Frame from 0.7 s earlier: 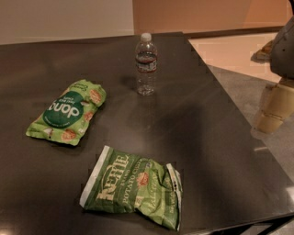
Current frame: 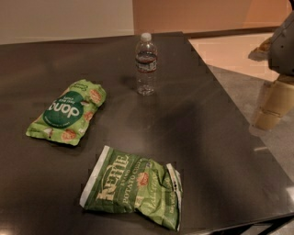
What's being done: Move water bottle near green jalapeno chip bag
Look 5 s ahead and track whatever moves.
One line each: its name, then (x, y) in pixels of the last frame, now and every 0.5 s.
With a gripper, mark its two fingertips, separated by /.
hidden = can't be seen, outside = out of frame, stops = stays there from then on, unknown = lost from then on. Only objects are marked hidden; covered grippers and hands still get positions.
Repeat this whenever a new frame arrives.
robot gripper with yellow fingers: (256, 132)/(250, 56) (240, 118)/(235, 49) (224, 104)/(220, 42) (203, 89)/(204, 35) (180, 77)/(184, 32) (165, 72)/(169, 31) (156, 69)/(159, 30) (148, 69)/(151, 34) (144, 66)/(146, 43) (143, 64)/(145, 52) (145, 67)/(146, 54)

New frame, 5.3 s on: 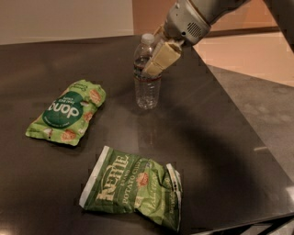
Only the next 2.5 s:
clear plastic water bottle: (147, 73) (144, 87) (139, 102) (137, 109) stops
robot gripper with yellow fingers: (144, 74)/(143, 61) (142, 91)/(139, 76) (138, 107)/(134, 91) (137, 115)/(131, 98) (137, 117)/(130, 101) (150, 130)/(128, 76)

